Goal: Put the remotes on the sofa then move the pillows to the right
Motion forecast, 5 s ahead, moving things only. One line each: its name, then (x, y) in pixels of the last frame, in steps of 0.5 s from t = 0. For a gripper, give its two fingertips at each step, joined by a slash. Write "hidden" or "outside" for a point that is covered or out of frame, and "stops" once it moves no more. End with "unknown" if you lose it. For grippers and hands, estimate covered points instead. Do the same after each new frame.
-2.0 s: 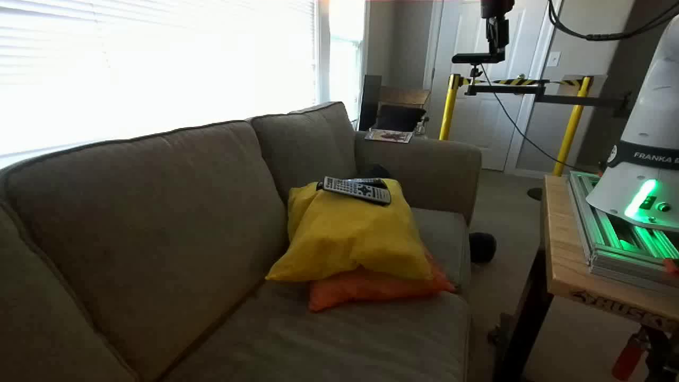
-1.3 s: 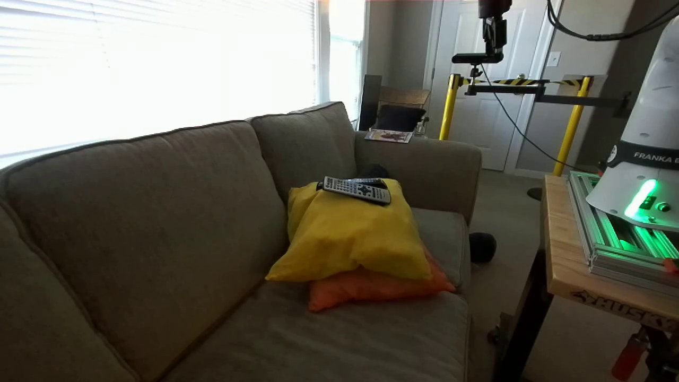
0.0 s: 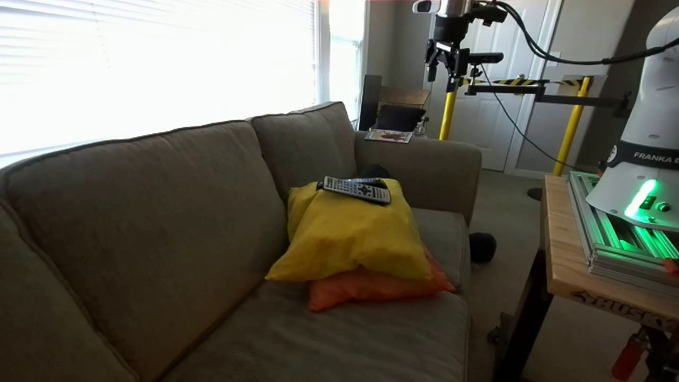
silver remote: (356, 190) (356, 190) (356, 190) (356, 190) (356, 190) (356, 190) (356, 190) (356, 190) (356, 191) (354, 177) (363, 142)
gripper: (431, 81)/(448, 91) (431, 86)/(447, 95) (413, 123)/(419, 129) (401, 141)/(403, 149) (389, 142)/(388, 151) (378, 163)/(379, 174) (366, 173)/(367, 186) (362, 183)/(362, 197) (360, 191)/(360, 199) (357, 180)/(356, 188) (364, 145)/(362, 151)

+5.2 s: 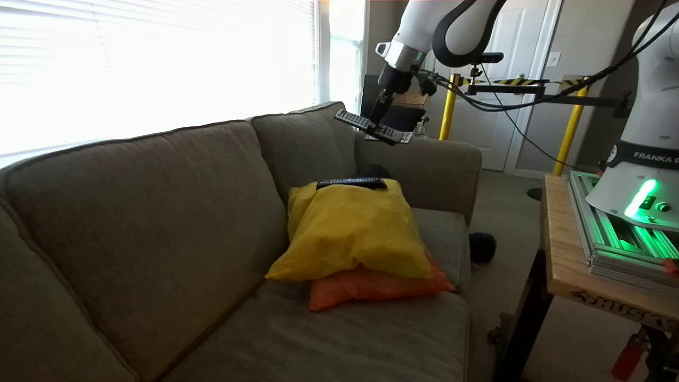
silver remote: (368, 126) (384, 139) (400, 153) (412, 162) (415, 166) (412, 176) hidden hidden hidden hidden hidden
gripper: (373, 129)/(369, 134) (405, 123)/(397, 127) (419, 152)/(409, 154) (415, 166)/(405, 167) (420, 169)/(410, 170) (417, 181)/(407, 181) (411, 182)/(399, 183) (407, 175)/(389, 176) (385, 157)/(369, 158) (374, 153)/(362, 157) (374, 153)/(368, 162)

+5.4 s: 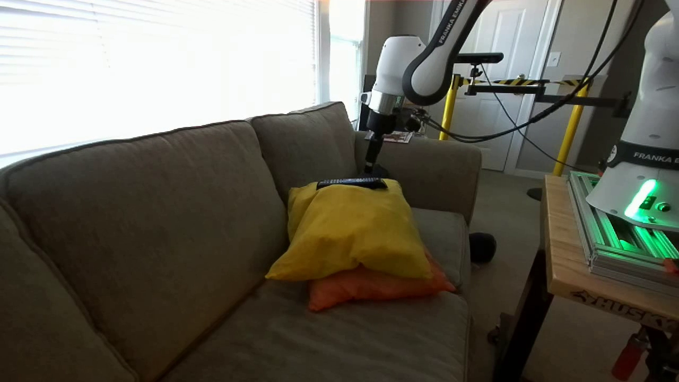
black remote: (351, 185) (351, 185) (351, 183) (353, 170) (372, 143) (407, 146) (420, 156) (423, 167) (422, 191) (418, 215) (418, 216)
gripper: (372, 162)/(368, 172) (371, 173)/(366, 184) (370, 187)/(367, 194) (362, 178)/(359, 183) (385, 148)/(380, 152) (422, 147)/(414, 151) (429, 166)/(420, 167) (429, 174)/(420, 176) (432, 180)/(421, 182) (423, 170)/(402, 173) (404, 158)/(384, 161)

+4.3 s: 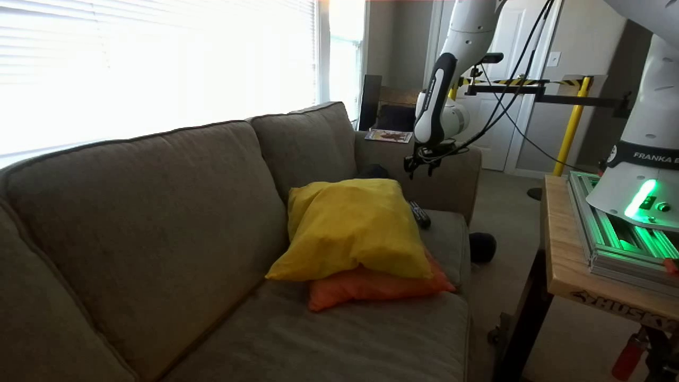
yellow pillow: (350, 230) (350, 230) (350, 230) (350, 230) (350, 230) (350, 230) (350, 230) (350, 230) (351, 228) (360, 206) (384, 179)
gripper: (429, 175)/(412, 178) (412, 164)/(392, 166) (398, 152)/(380, 156) (382, 153)/(371, 159) (379, 166)/(374, 174) (379, 181)/(375, 188) (377, 189)/(374, 193) (375, 191)/(375, 191) (370, 183)/(370, 183) (369, 138)/(369, 138) (401, 112)/(400, 113)

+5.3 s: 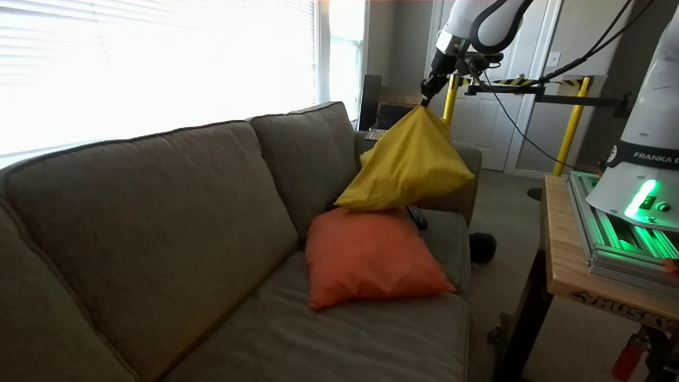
yellow pillow: (408, 164) (423, 158) (435, 153) (431, 168) (440, 203) (451, 214) stops
gripper: (423, 105)/(423, 105) (442, 102)/(441, 102) (441, 104)/(440, 104) (434, 99)/(434, 98) (428, 104)/(416, 102) (415, 119)/(392, 116) (395, 154)/(374, 155) (392, 181)/(376, 186) (388, 179)/(377, 189) (383, 191)/(371, 202) (382, 204)/(371, 214)

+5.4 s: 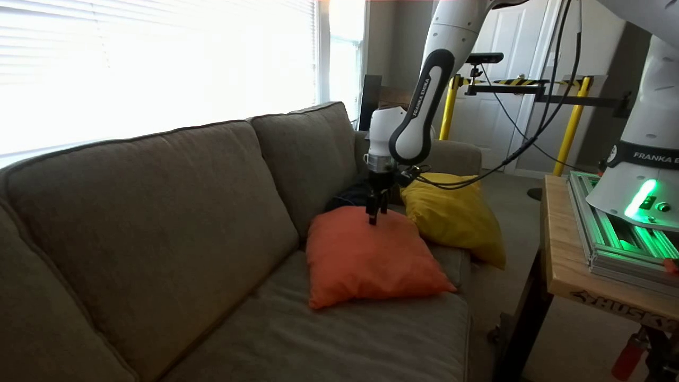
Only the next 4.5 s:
orange pillow: (372, 259) (372, 259) (372, 256) (373, 246) (374, 232) (374, 217) (387, 179) (405, 154) (418, 153) (424, 186)
gripper: (383, 213)/(373, 223) (379, 220)/(374, 226) (375, 220)/(375, 221) (369, 211)/(369, 211) (361, 189)/(360, 189) (367, 161)/(366, 162) (385, 122)/(385, 122) (408, 104)/(407, 104) (422, 103)/(421, 104) (417, 107)/(408, 107)

